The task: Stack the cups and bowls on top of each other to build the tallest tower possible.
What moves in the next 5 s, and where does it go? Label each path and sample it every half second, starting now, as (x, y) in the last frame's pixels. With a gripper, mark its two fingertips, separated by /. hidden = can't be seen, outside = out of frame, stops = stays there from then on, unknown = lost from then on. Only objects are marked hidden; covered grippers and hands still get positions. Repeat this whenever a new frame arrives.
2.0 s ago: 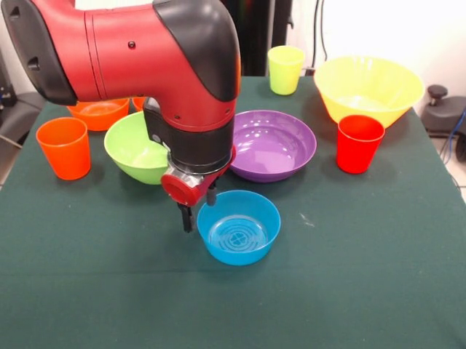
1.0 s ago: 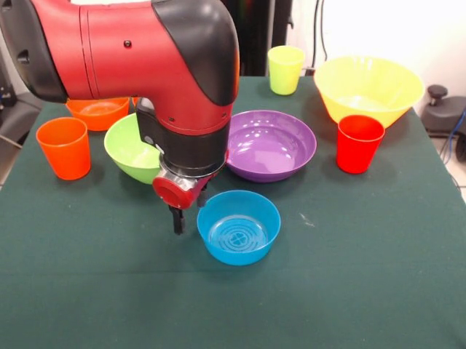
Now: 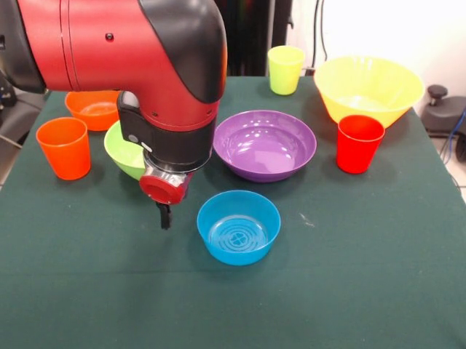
gripper: (185, 198)/(173, 220) (182, 197)/(169, 219) (183, 186)/(170, 208) (192, 178)/(180, 200) (202, 175)/(191, 196) (220, 170)/(208, 192) (212, 163)/(199, 185) (186, 157)/(172, 179) (179, 155)/(165, 177) (177, 155)/(162, 176) (158, 155)/(143, 176)

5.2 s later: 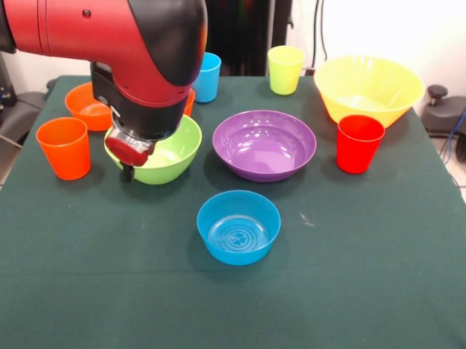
green bowl: (153, 147) (153, 147) (153, 147) (153, 147) (153, 147) (156, 144) (161, 139) (169, 134) (170, 135) (165, 137) (150, 134)
gripper: (151, 155)/(136, 175) (144, 154)/(129, 174) (133, 152)/(118, 172) (131, 150)/(117, 170) (143, 153)/(129, 173) (155, 155)/(141, 174) (164, 163)/(159, 171) (163, 167)/(163, 167) (161, 166)/(161, 166) (139, 162)/(139, 162) (115, 161)/(115, 161)

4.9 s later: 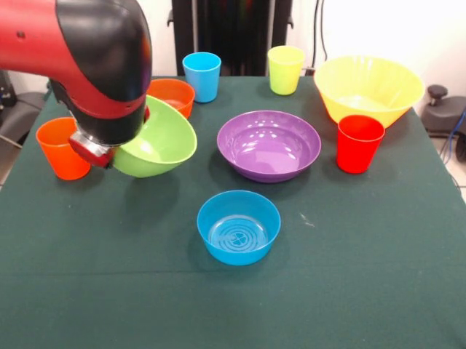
green bowl: (149, 135) (158, 129) (160, 126) (161, 135) (181, 168) (204, 170) (211, 169) (218, 172) (246, 176) (262, 178) (266, 179)
gripper: (118, 161)/(118, 161) (124, 157)/(124, 157) (129, 156)/(129, 156) (130, 163)/(130, 163) (150, 195)/(150, 195) (178, 199)/(178, 199) (184, 197)/(184, 197) (190, 200)/(190, 200) (216, 208)/(216, 208) (235, 210)/(235, 210) (235, 212)/(235, 212)

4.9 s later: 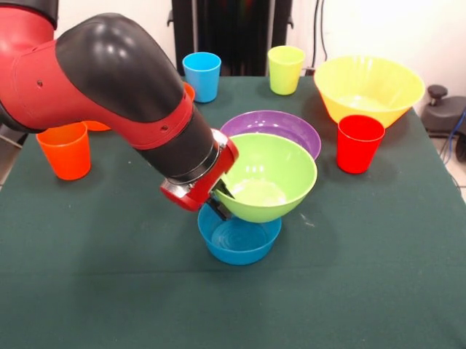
green bowl: (265, 178) (268, 181) (269, 181) (258, 182) (249, 187) (240, 191) (239, 191) (237, 191) (232, 196) (234, 201) (235, 201)
blue bowl: (240, 228) (240, 228) (240, 228) (240, 228) (240, 221) (234, 220) (233, 220) (232, 220) (228, 223) (231, 226) (232, 225)
gripper: (235, 211)/(235, 211) (239, 216)/(239, 216) (238, 216)/(238, 216) (231, 217)/(231, 217) (219, 217)/(219, 217) (200, 219)/(200, 219) (199, 219)/(199, 219) (199, 220)/(199, 220) (194, 224)/(194, 224) (197, 229)/(197, 229) (199, 230)/(199, 230)

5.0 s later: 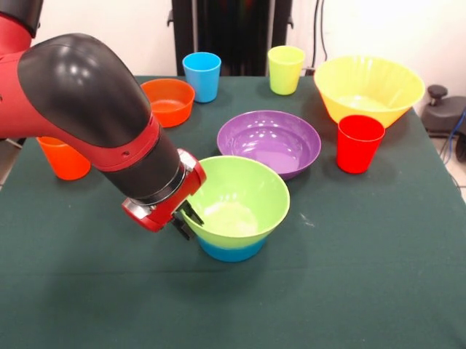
green bowl: (235, 201) (235, 201) (235, 201) (236, 198) (235, 195) (232, 196) (209, 212) (187, 227) (181, 229) (197, 213) (196, 193)
blue bowl: (232, 225) (232, 225) (232, 225) (233, 224) (233, 222) (230, 222) (206, 234) (187, 249) (183, 252) (199, 238) (199, 221)
gripper: (199, 230)/(199, 230) (200, 231)/(200, 231) (204, 227)/(198, 234) (220, 219)/(202, 240) (219, 223)/(200, 244) (214, 231)/(195, 251) (187, 245)/(165, 265) (152, 252)/(127, 270) (143, 242)/(118, 260) (164, 207)/(145, 227) (171, 197)/(153, 216)

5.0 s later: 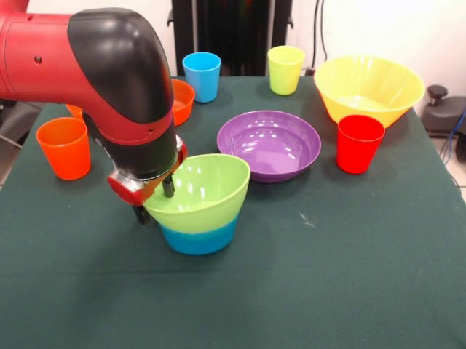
green bowl: (196, 193) (188, 199) (191, 203) stops
gripper: (171, 197)/(153, 216) (162, 197)/(143, 216) (153, 184)/(131, 204) (156, 154)/(130, 174) (157, 150)/(133, 170) (115, 130)/(91, 150) (58, 94)/(32, 113) (26, 51)/outside (58, 66)/(30, 85) (84, 92)/(61, 113) (106, 114)/(86, 135)

